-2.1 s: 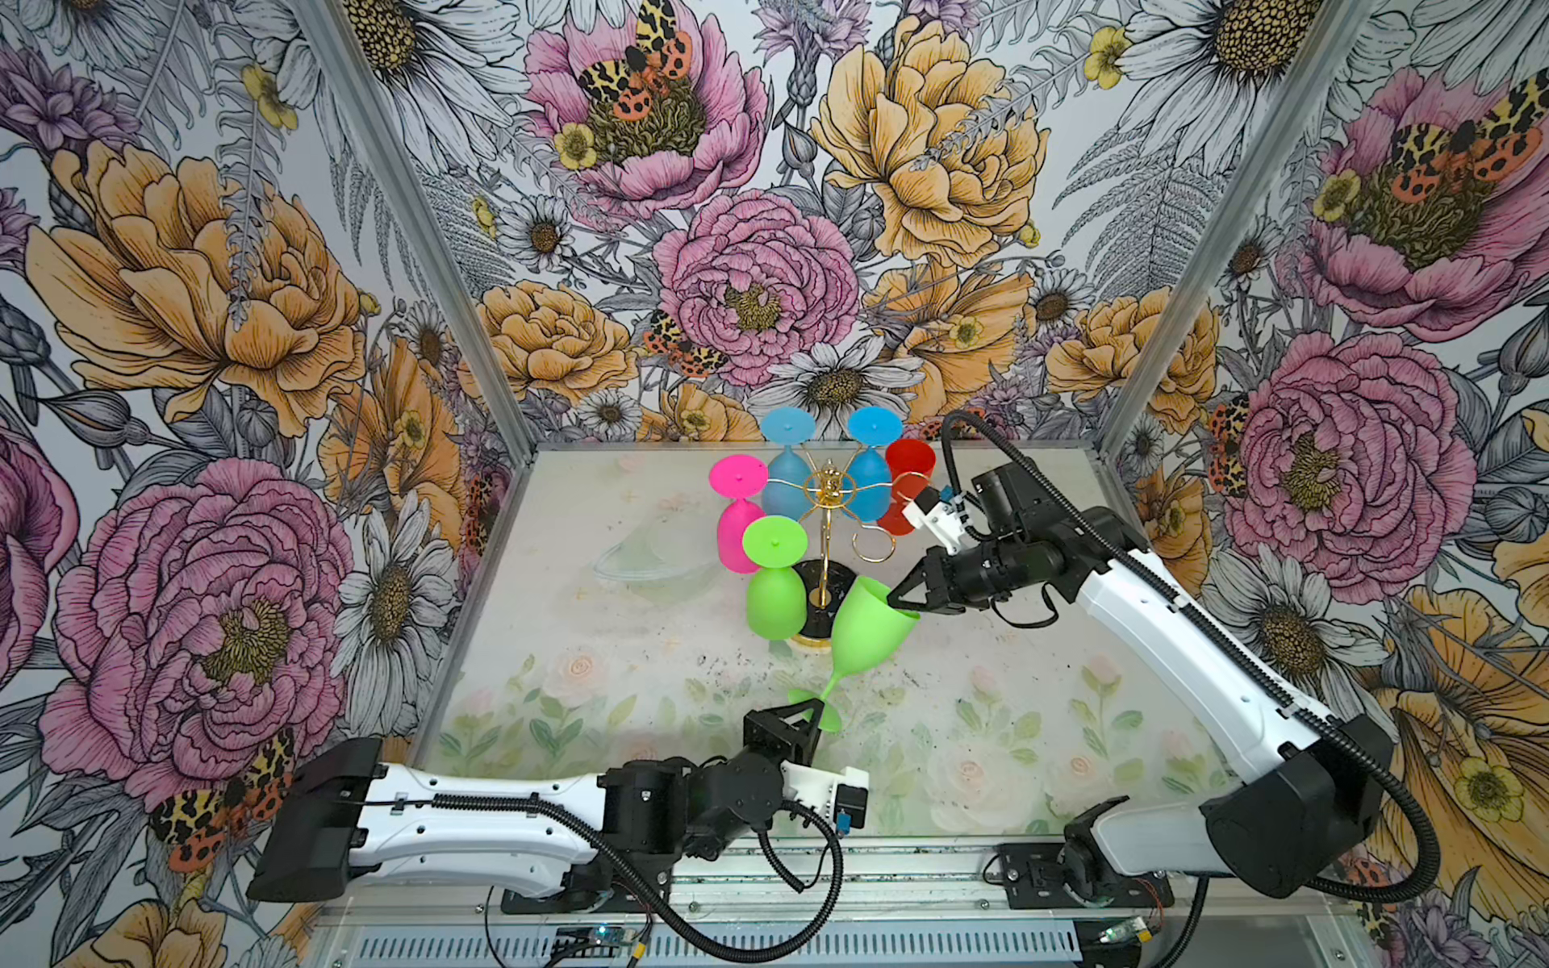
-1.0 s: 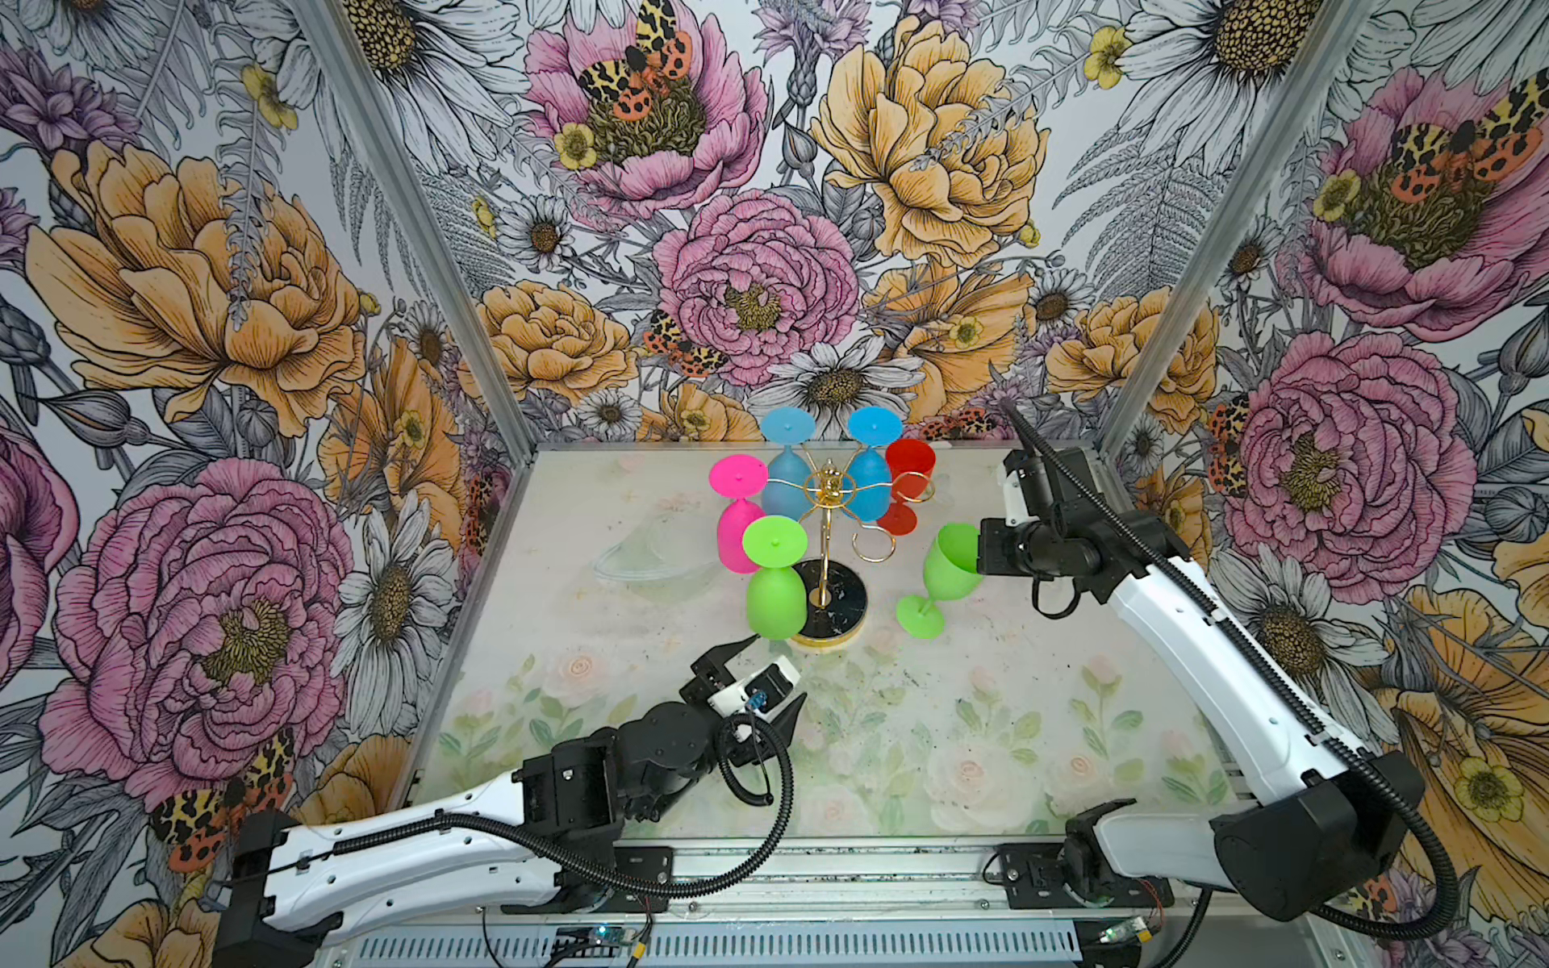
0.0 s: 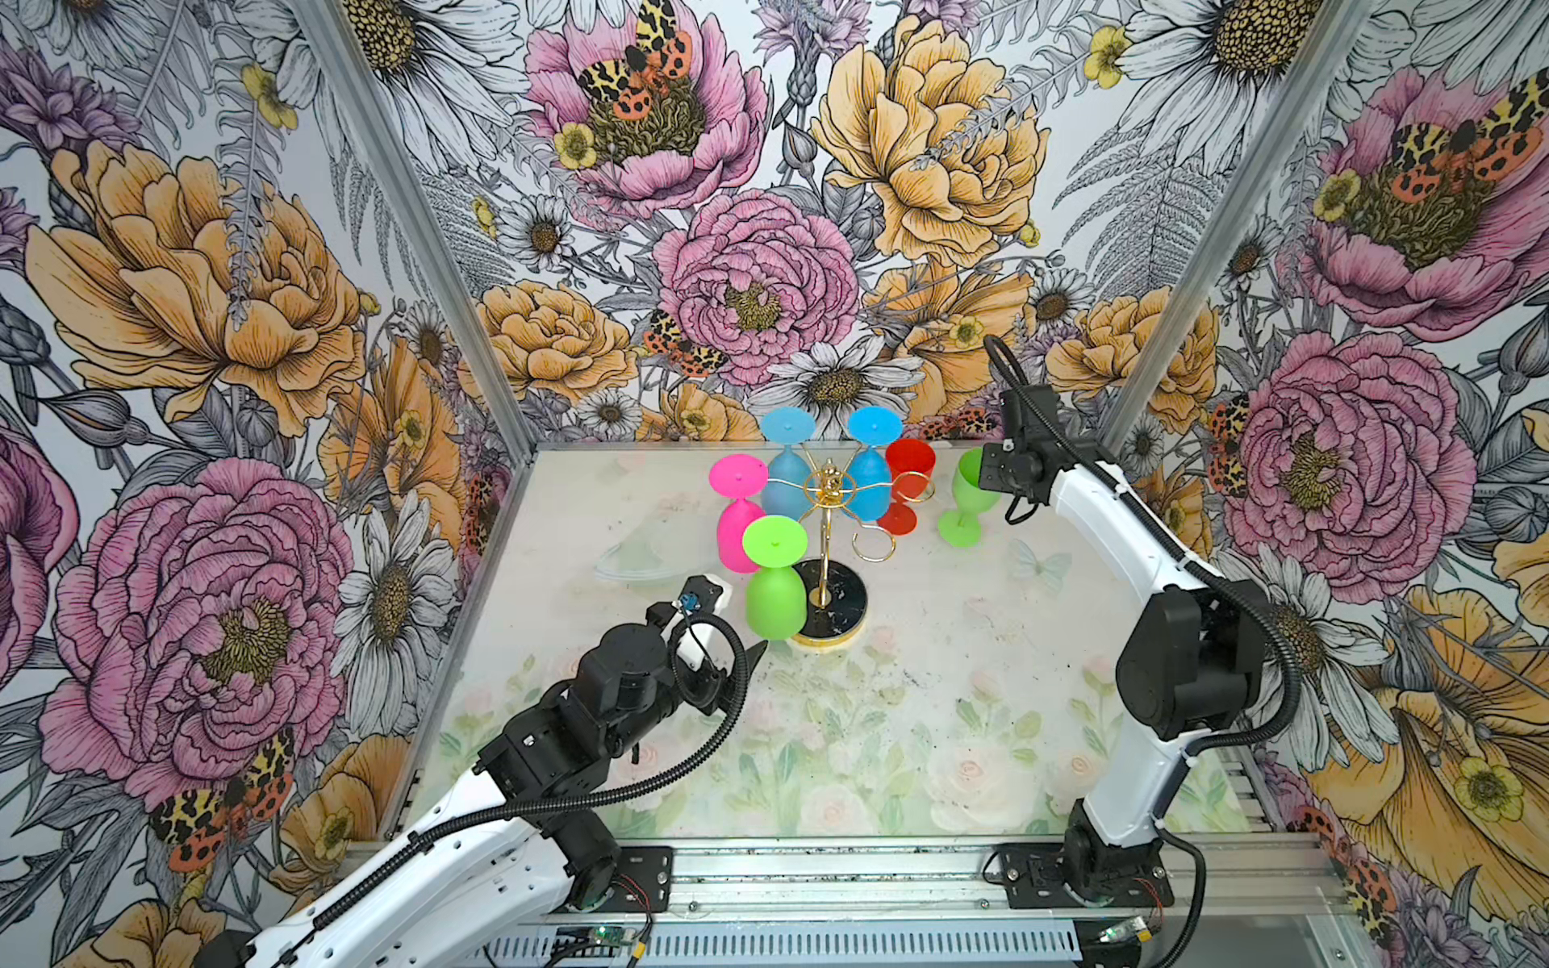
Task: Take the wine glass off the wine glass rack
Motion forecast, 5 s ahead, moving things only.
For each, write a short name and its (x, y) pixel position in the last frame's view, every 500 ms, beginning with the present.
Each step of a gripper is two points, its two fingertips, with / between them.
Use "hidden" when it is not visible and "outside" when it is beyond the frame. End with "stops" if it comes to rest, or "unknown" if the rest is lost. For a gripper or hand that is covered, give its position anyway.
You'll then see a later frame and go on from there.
robot's left gripper: (707, 606)/(764, 644) (703, 605)/(761, 644) (699, 604)/(758, 644) (698, 604)/(758, 643) (700, 605)/(760, 644) (682, 591)/(744, 618) (689, 564)/(741, 579) (720, 550)/(749, 543) (746, 551)/(759, 542) stops
robot's right gripper: (1008, 470)/(1009, 471) (998, 461)/(1000, 462) (993, 464)/(994, 464) (990, 461)/(992, 461) (979, 457)/(998, 459) (990, 433)/(1036, 439) (979, 512)/(1024, 518) (967, 555)/(1009, 559) stops

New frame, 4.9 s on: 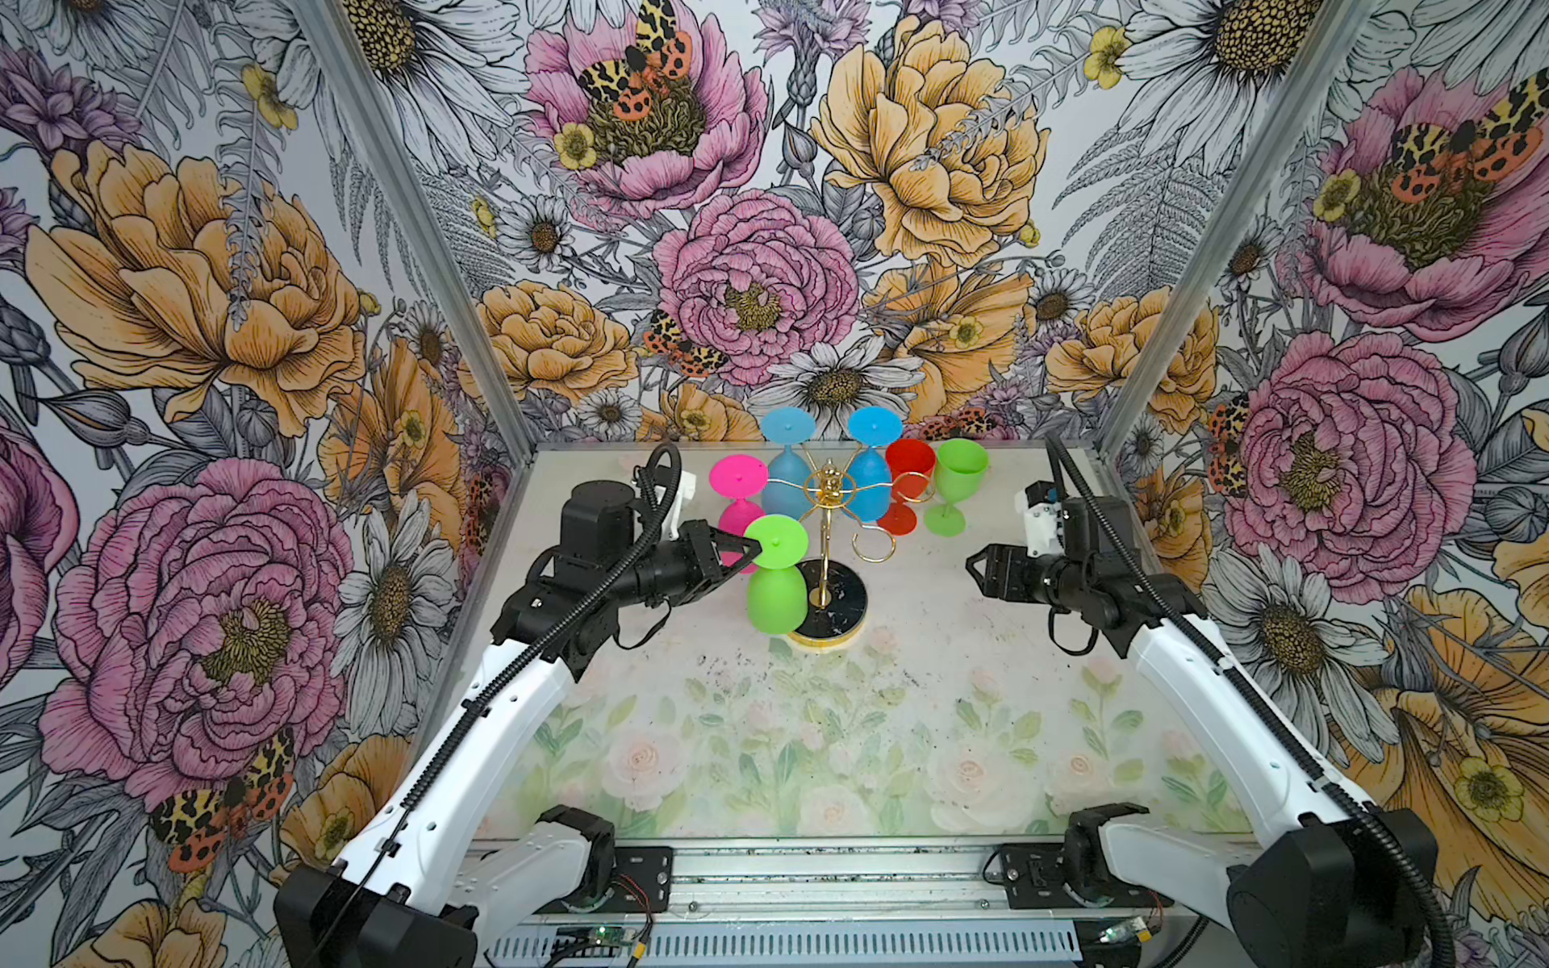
green plastic wine glass: (774, 576) (765, 559) (785, 547) (790, 543) (785, 540) (770, 535) (754, 556) (759, 584) (799, 618) (835, 633) (859, 639)
robot's left gripper: (755, 551)/(759, 547) (759, 543)/(760, 542) (769, 528)/(770, 527) (776, 525)/(777, 523) (767, 510)/(768, 509) (748, 514)/(749, 512) (728, 542)/(728, 541) (730, 576)/(730, 575) (783, 622)/(783, 621) (815, 636)/(815, 636) (839, 670)/(840, 672)
robot's right gripper: (969, 563)/(1010, 567) (969, 566)/(1010, 569) (970, 565)/(1011, 569) (970, 566)/(1011, 570) (971, 566)/(1011, 569) (970, 566)/(1011, 570) (969, 566)/(1010, 570) (968, 566)/(1008, 571) (967, 569)/(1006, 577) (963, 576)/(1002, 584) (943, 583)/(979, 590)

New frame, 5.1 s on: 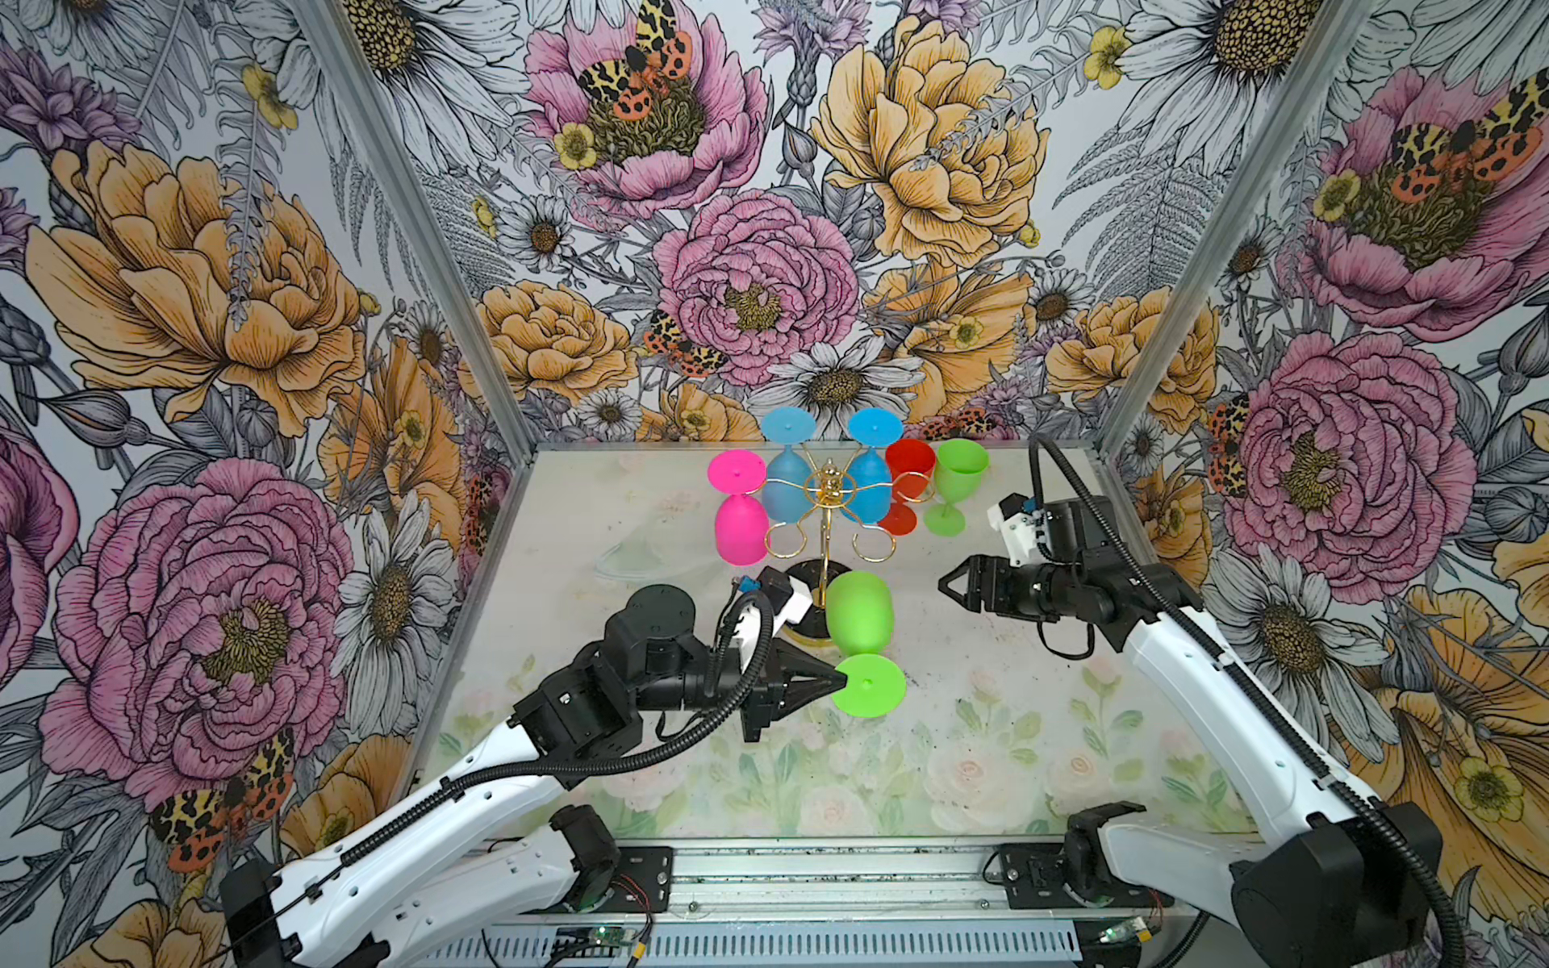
green plastic wine glass: (864, 641) (867, 650) (871, 661) (867, 661) (869, 651) (871, 644) (871, 644) (880, 630) (913, 604) (931, 585) (927, 555)
robot's left gripper: (844, 679)/(845, 681) (846, 720)/(846, 723) (840, 751)/(840, 754) (826, 740)/(826, 742) (823, 728)/(822, 730) (824, 717)/(824, 719) (825, 715)/(823, 720) (836, 708)/(828, 744) (825, 677)/(838, 741) (755, 601)/(810, 654) (704, 586)/(766, 621)
robot's right gripper: (941, 585)/(977, 592) (925, 590)/(959, 596) (915, 586)/(946, 592) (901, 594)/(924, 601) (892, 604)/(909, 609) (890, 608)/(901, 613) (896, 609)/(898, 610) (911, 603)/(912, 603) (953, 576)/(954, 576) (974, 558)/(976, 558) (970, 521)/(971, 521)

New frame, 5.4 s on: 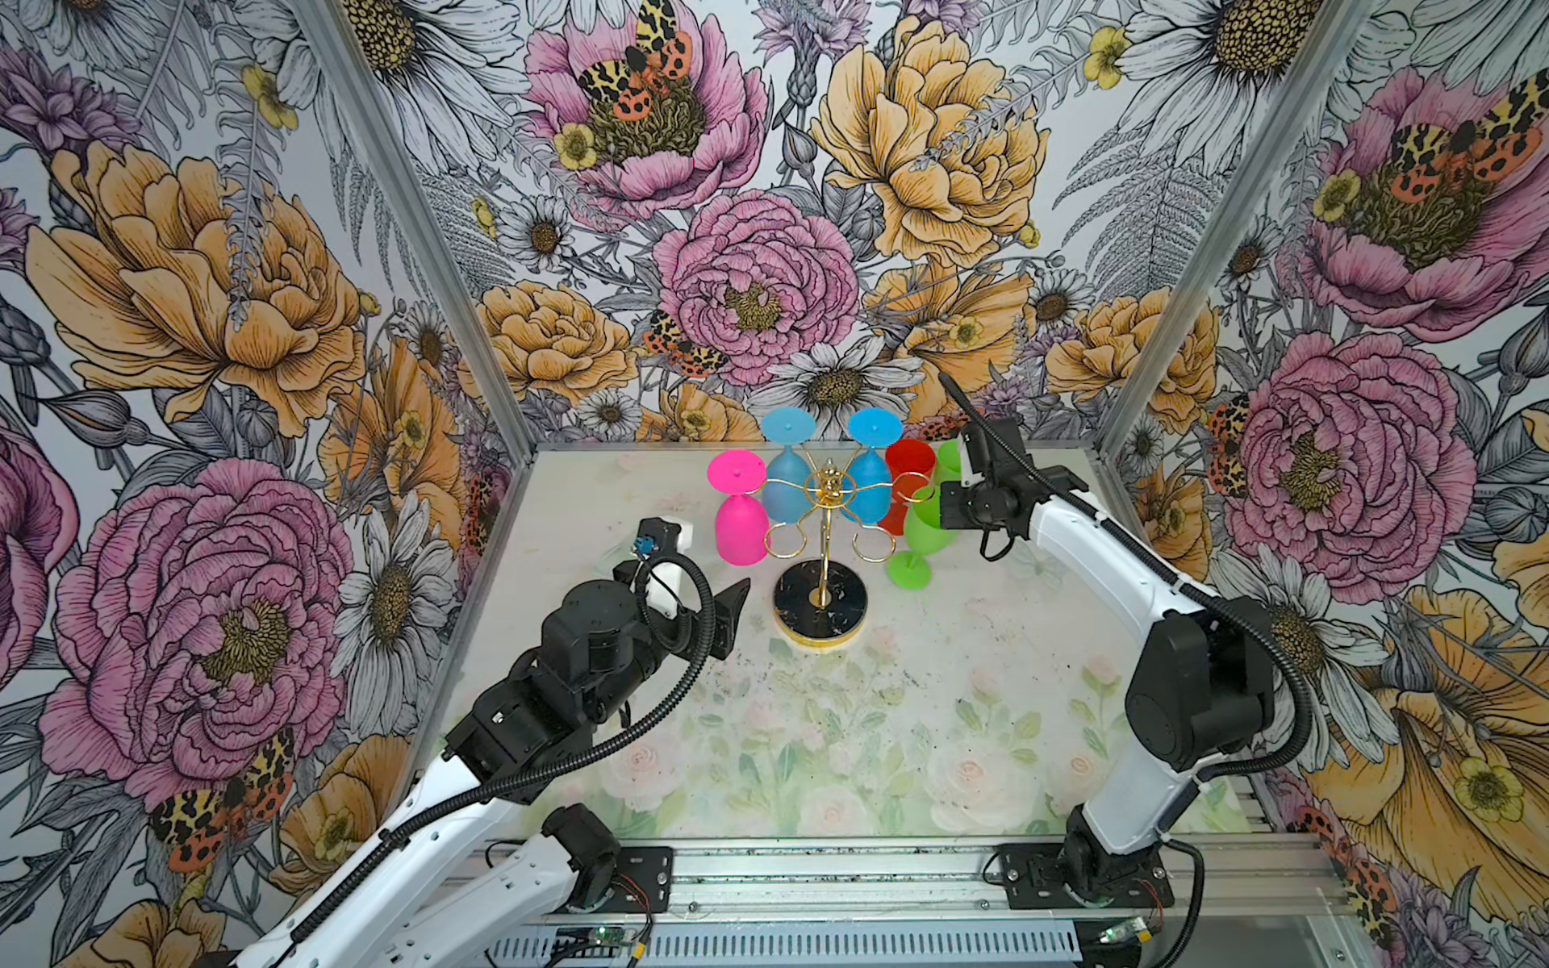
robot's left gripper: (681, 558)/(747, 583) (673, 554)/(738, 568) (670, 551)/(736, 563) (666, 549)/(732, 559) (653, 522)/(708, 519) (673, 495)/(703, 481) (701, 487)/(721, 474) (710, 484)/(725, 472) (719, 472)/(724, 468) (723, 460)/(725, 459) (732, 455)/(733, 454)
robot's right gripper: (956, 507)/(958, 507) (947, 501)/(948, 501) (937, 496)/(946, 496) (928, 493)/(951, 494) (938, 494)/(982, 497) (950, 538)/(995, 541) (957, 547)/(1002, 548) (955, 556)/(1000, 557) stops

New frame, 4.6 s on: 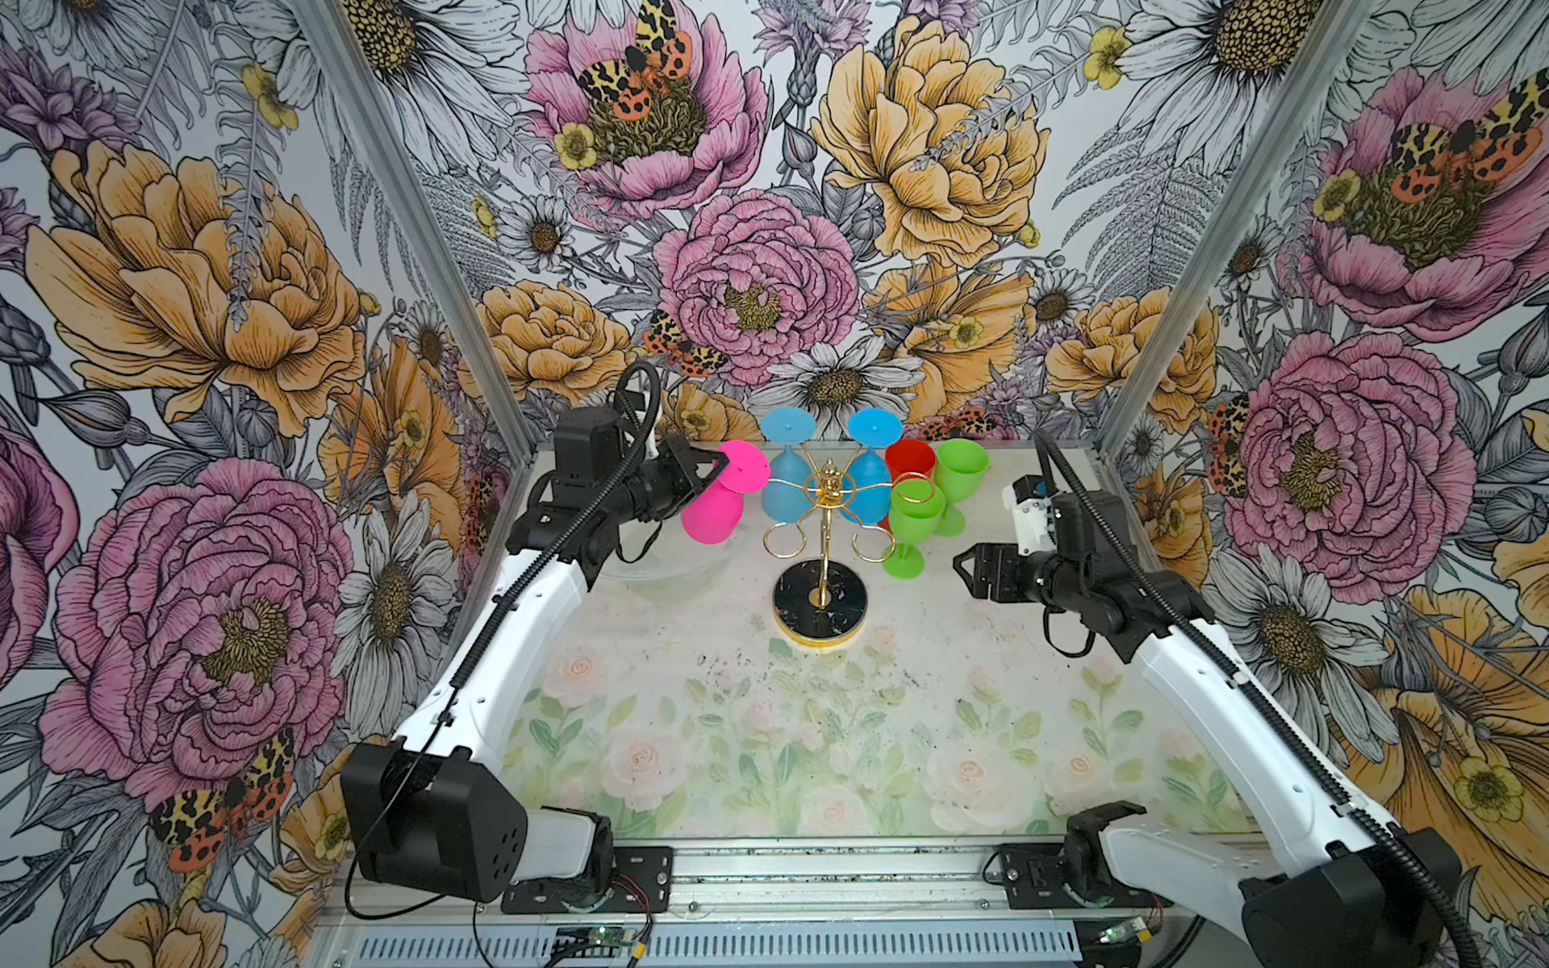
pink plastic wine glass: (724, 494) (739, 491) (755, 494) (761, 492) (751, 482) (710, 473) (670, 475) (701, 505) (819, 573) (895, 644) (905, 660)
robot's left gripper: (724, 460)/(725, 459) (736, 457)/(737, 456) (750, 455)/(751, 454) (759, 453)/(760, 451) (742, 440)/(743, 438) (698, 421)/(699, 420) (676, 452)/(677, 451) (709, 510)/(711, 511) (817, 613)/(818, 616) (890, 714)/(891, 718) (894, 760)/(894, 763)

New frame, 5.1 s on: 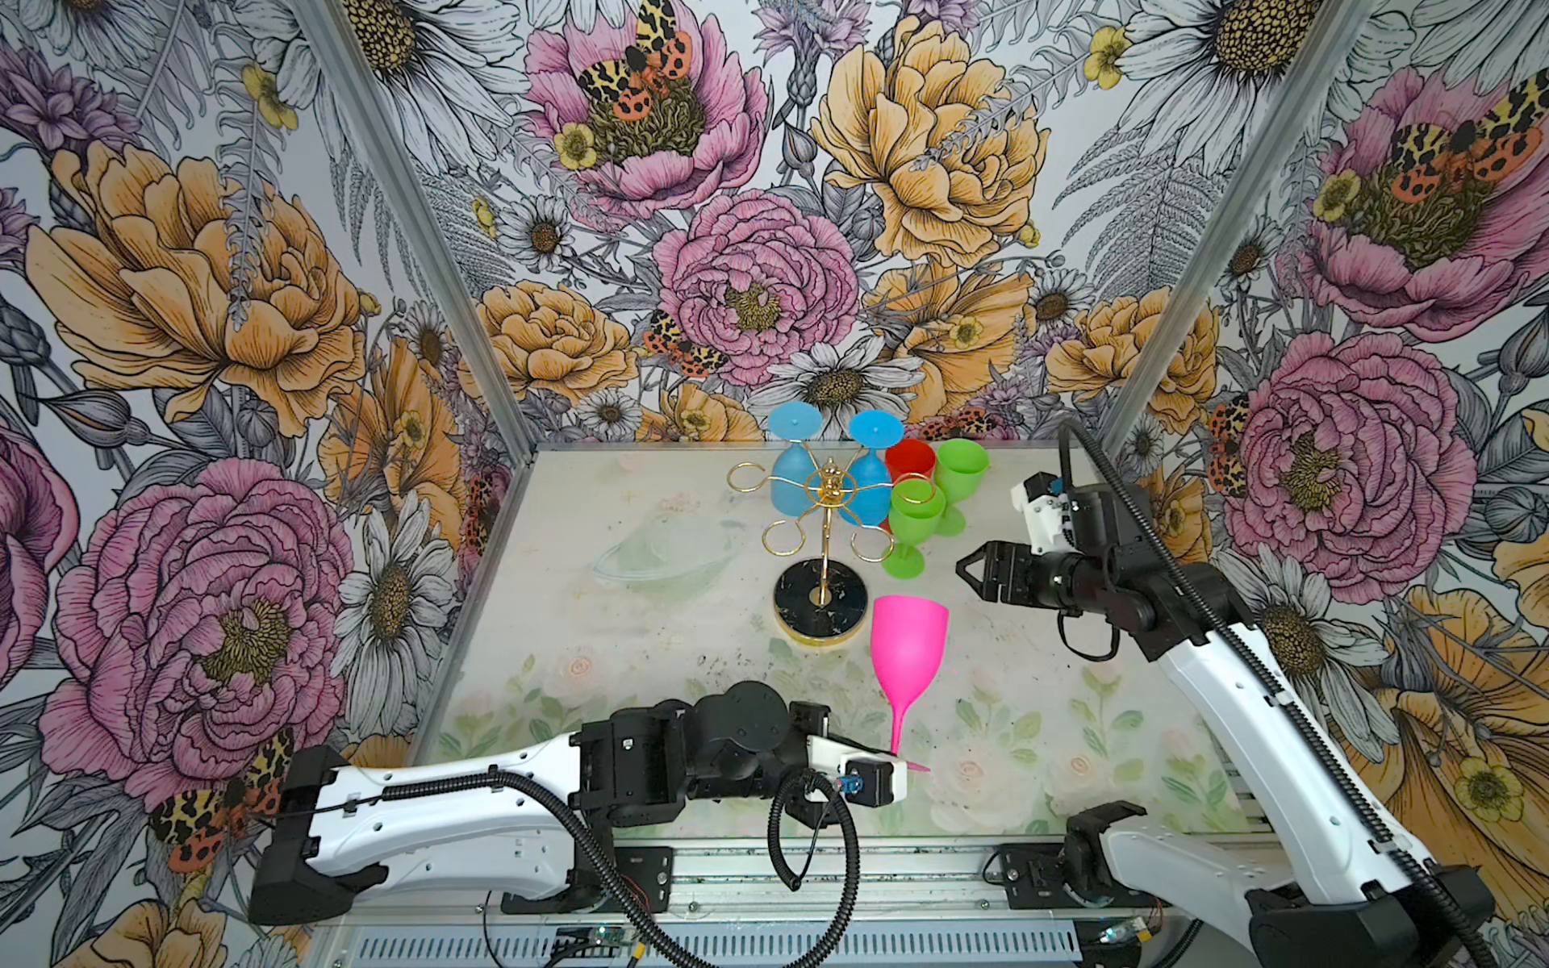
pink plastic wine glass: (905, 661) (893, 663) (891, 658) (888, 653) (895, 644) (898, 639) (908, 634) (948, 592) (975, 552) (975, 531) (968, 523)
robot's left gripper: (892, 758)/(892, 761) (872, 754)/(871, 757) (858, 745)/(858, 747) (861, 736)/(860, 738) (868, 728)/(867, 730) (870, 720)/(866, 729) (865, 689)/(860, 736) (817, 626)/(851, 687) (752, 589)/(805, 631) (741, 585)/(796, 619) (721, 586)/(777, 617)
robot's right gripper: (959, 568)/(1000, 573) (938, 577)/(973, 580) (916, 592)/(941, 594) (910, 598)/(929, 600) (911, 605)/(922, 606) (920, 604)/(921, 604) (937, 596)/(938, 596) (988, 560)/(990, 560) (1015, 523)/(1016, 523) (1007, 501)/(1008, 501) (1001, 495)/(1002, 495)

